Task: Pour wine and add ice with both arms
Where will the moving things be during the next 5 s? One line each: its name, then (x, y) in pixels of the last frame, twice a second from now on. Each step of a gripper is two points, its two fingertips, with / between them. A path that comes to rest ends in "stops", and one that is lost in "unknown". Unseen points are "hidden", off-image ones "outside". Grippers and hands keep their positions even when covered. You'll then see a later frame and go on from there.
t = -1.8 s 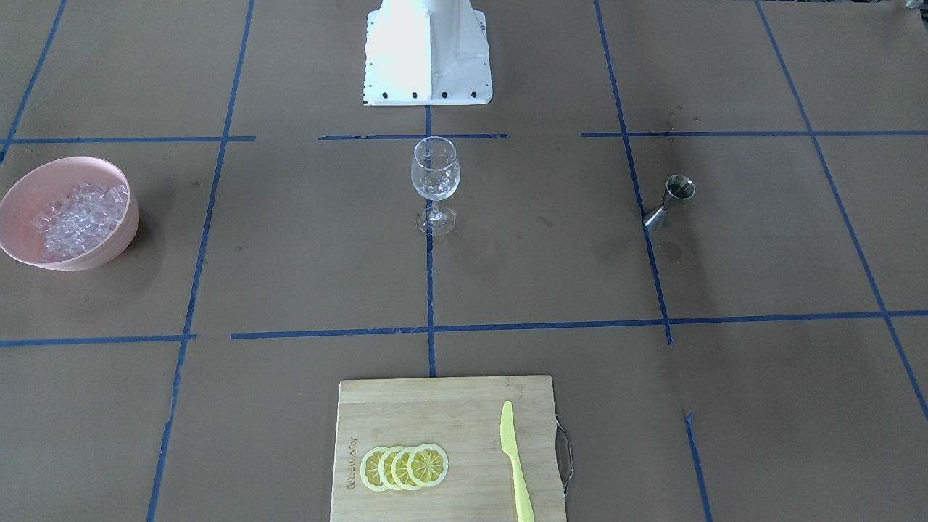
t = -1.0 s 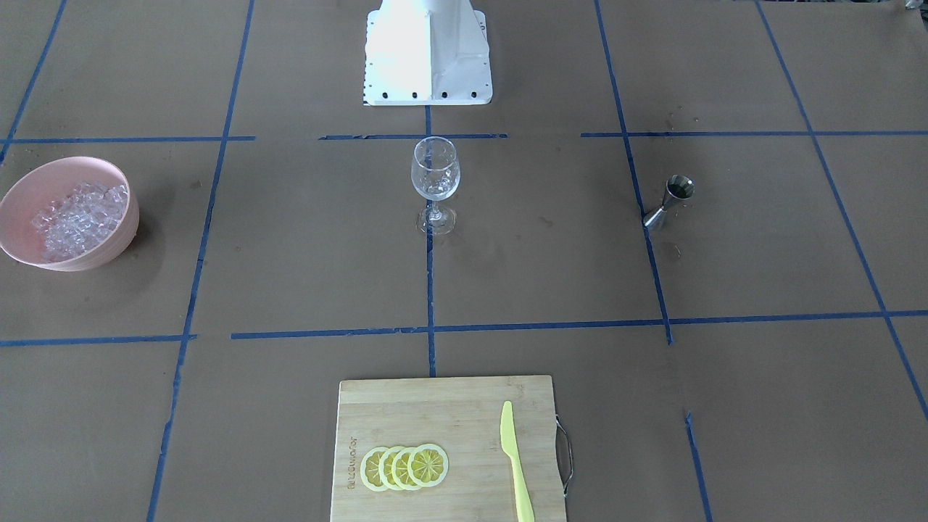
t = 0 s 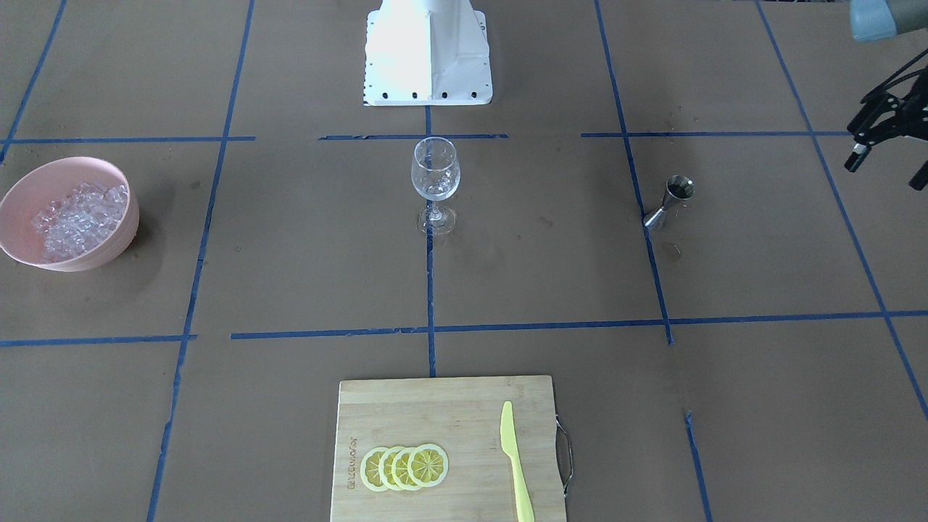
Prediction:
robot's left gripper: (912, 187)/(852, 171) (791, 167)/(739, 151) (740, 142)/(693, 133) (716, 140)/(671, 139) (693, 138)/(649, 137) (687, 150)/(643, 149) (697, 162)/(654, 163) (675, 176)/(632, 176) (676, 181)/(633, 181) (674, 188)/(639, 188) (683, 194)/(648, 196)

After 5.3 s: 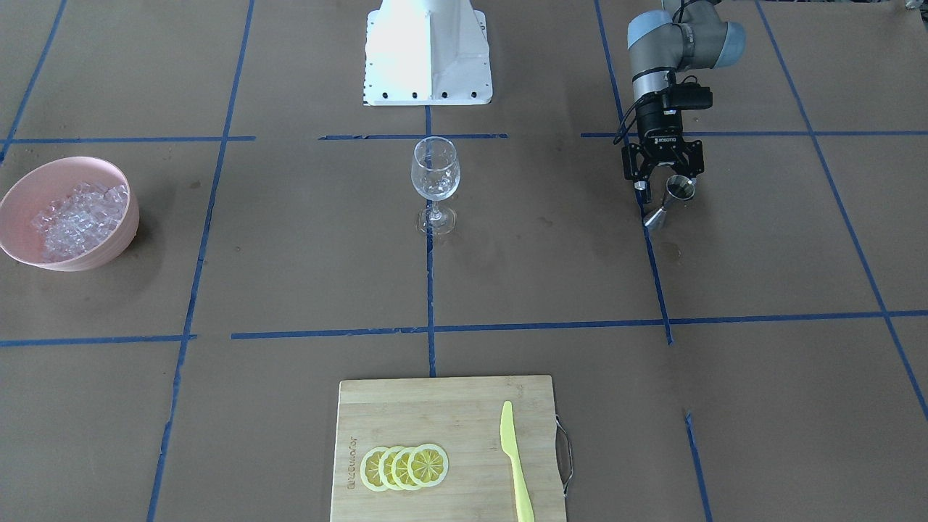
steel jigger: (670, 202) (670, 202) (670, 202) (670, 201) (669, 198) (669, 195) (674, 193) (678, 191) (656, 180) (633, 169) (602, 160)
robot's left gripper: (687, 200)/(649, 203) (685, 209)/(648, 213) (682, 213)/(650, 217) (679, 216)/(652, 219) (674, 218)/(659, 220) (671, 214)/(660, 215) (680, 215)/(669, 216) (687, 207)/(674, 206) (665, 199)/(651, 198) (644, 193)/(628, 193) (615, 194)/(599, 194)

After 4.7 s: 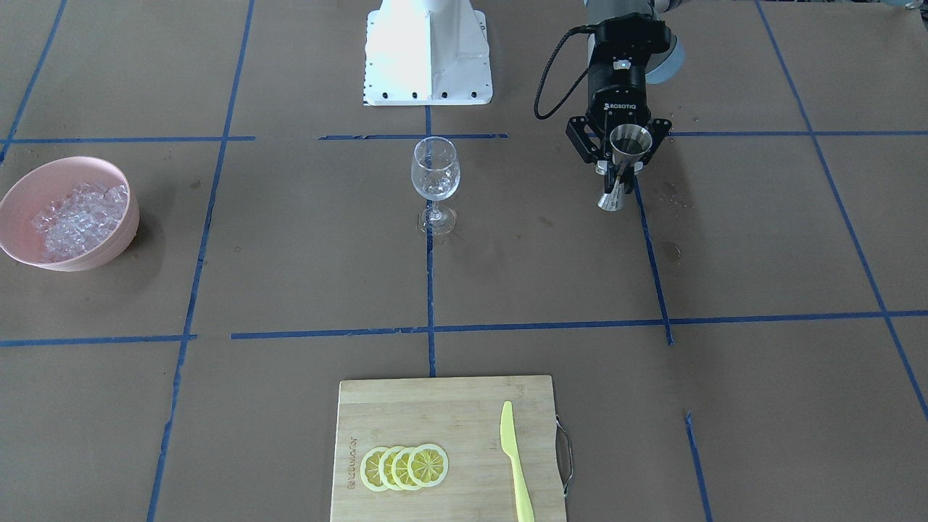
steel jigger: (624, 164) (586, 156) (549, 149) (517, 145) (489, 145) (485, 142) (485, 139) (486, 136) (488, 133) stops
robot's left gripper: (631, 193)/(615, 192) (603, 191)/(587, 191) (549, 177)/(535, 176) (516, 171)/(502, 171) (497, 171)/(484, 171) (500, 171)/(488, 172) (508, 162)/(498, 166) (499, 156)/(489, 160) (498, 151)/(491, 156) (501, 145)/(496, 152) (504, 142)/(502, 150)

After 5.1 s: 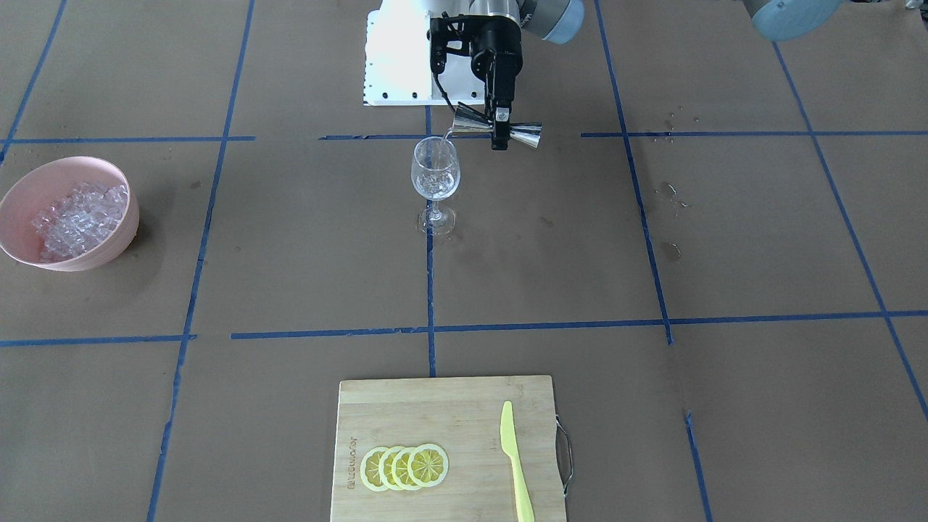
steel jigger: (493, 128) (490, 124) (520, 132) (571, 145) (621, 159) (665, 164) (706, 168) (718, 169) (724, 170) stops
robot's left gripper: (502, 142)/(500, 150) (496, 139)/(495, 147) (509, 139)/(507, 147) (562, 155)/(558, 162) (627, 170)/(621, 178) (693, 179)/(687, 187) (722, 180)/(714, 187) (734, 182)/(725, 189) stops
robot's right gripper: outside outside outside outside outside outside (3, 210)/outside (58, 214)/(1, 215) (87, 216)/(32, 217) (106, 217)/(57, 219) (106, 220)/(61, 221)

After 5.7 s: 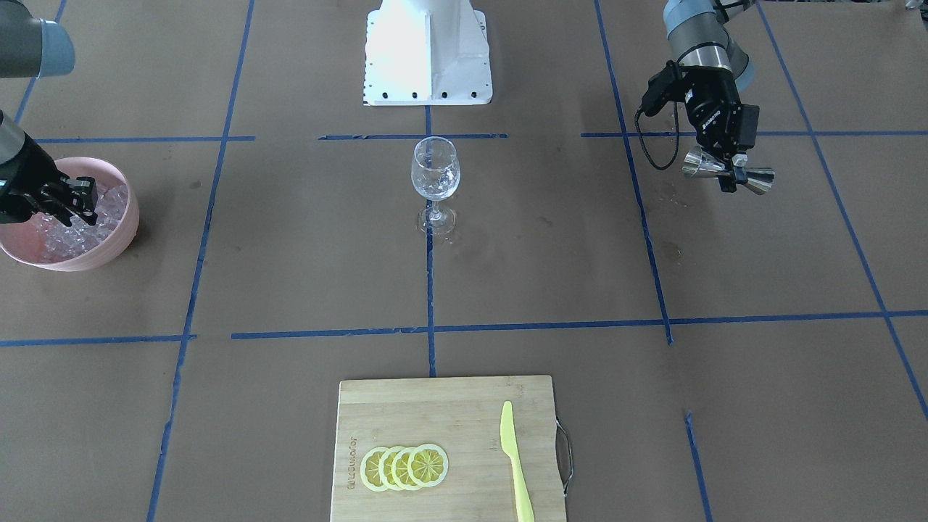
steel jigger: (726, 171) (721, 173) (715, 175) (705, 175) (695, 177) (693, 185) (691, 192) (689, 199) (687, 204) stops
clear ice cube: (80, 222) (78, 220) (76, 217) (75, 215) (73, 213) (70, 210) (67, 207) (69, 205) (78, 206) (85, 204) (123, 196)
robot's left gripper: (741, 184)/(732, 191) (738, 184)/(729, 191) (733, 188)/(722, 194) (716, 195)/(704, 198) (703, 200)/(690, 200) (693, 212)/(680, 211) (690, 217)/(678, 216) (688, 222)/(676, 221) (686, 227)/(675, 225) (685, 227)/(673, 226) (689, 227)/(667, 224)
robot's right gripper: (96, 222)/(76, 223) (98, 219)/(78, 221) (95, 216)/(74, 218) (92, 216)/(72, 218) (92, 213)/(71, 215) (90, 206)/(69, 209) (77, 201)/(56, 205) (90, 205)/(70, 209) (101, 206)/(82, 210) (104, 205)/(85, 209) (135, 196)/(116, 201)

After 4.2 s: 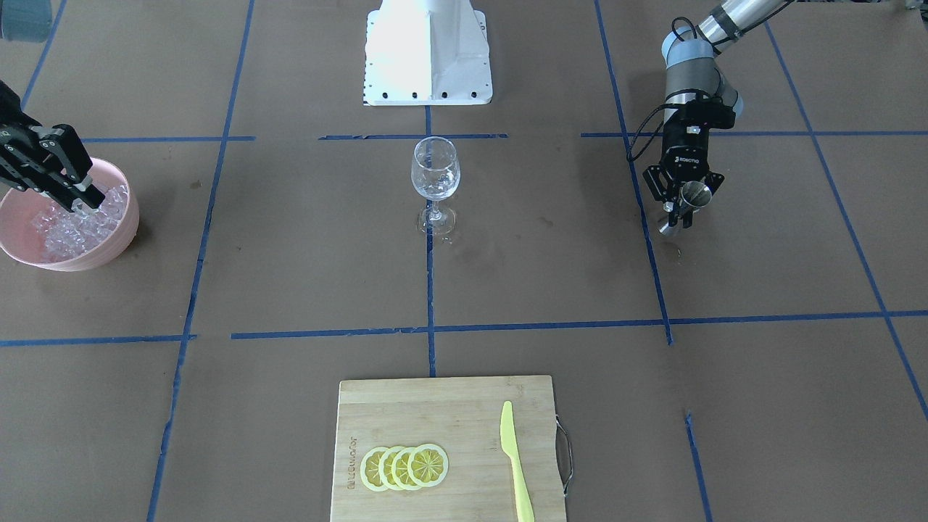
clear ice cube: (81, 206) (86, 203) (142, 193) (205, 181) (249, 172) (269, 167) (292, 164) (319, 159) (346, 153) (373, 148) (400, 144)
robot's left gripper: (686, 227)/(674, 226) (685, 227)/(673, 226) (689, 227)/(666, 224) (691, 227)/(655, 222) (697, 224)/(647, 214) (713, 204)/(664, 191) (714, 184)/(669, 166) (699, 145)/(660, 120) (705, 135)/(663, 110) (737, 155)/(691, 135) (776, 179)/(724, 163)
robot's right gripper: (102, 206)/(83, 210) (107, 203)/(87, 207) (159, 191)/(140, 196) (230, 175)/(212, 181) (268, 167)/(250, 173) (287, 163)/(269, 170) (309, 160)/(291, 168) (318, 160)/(300, 167) (359, 153)/(340, 160) (401, 141)/(382, 148) (437, 136)/(418, 143)

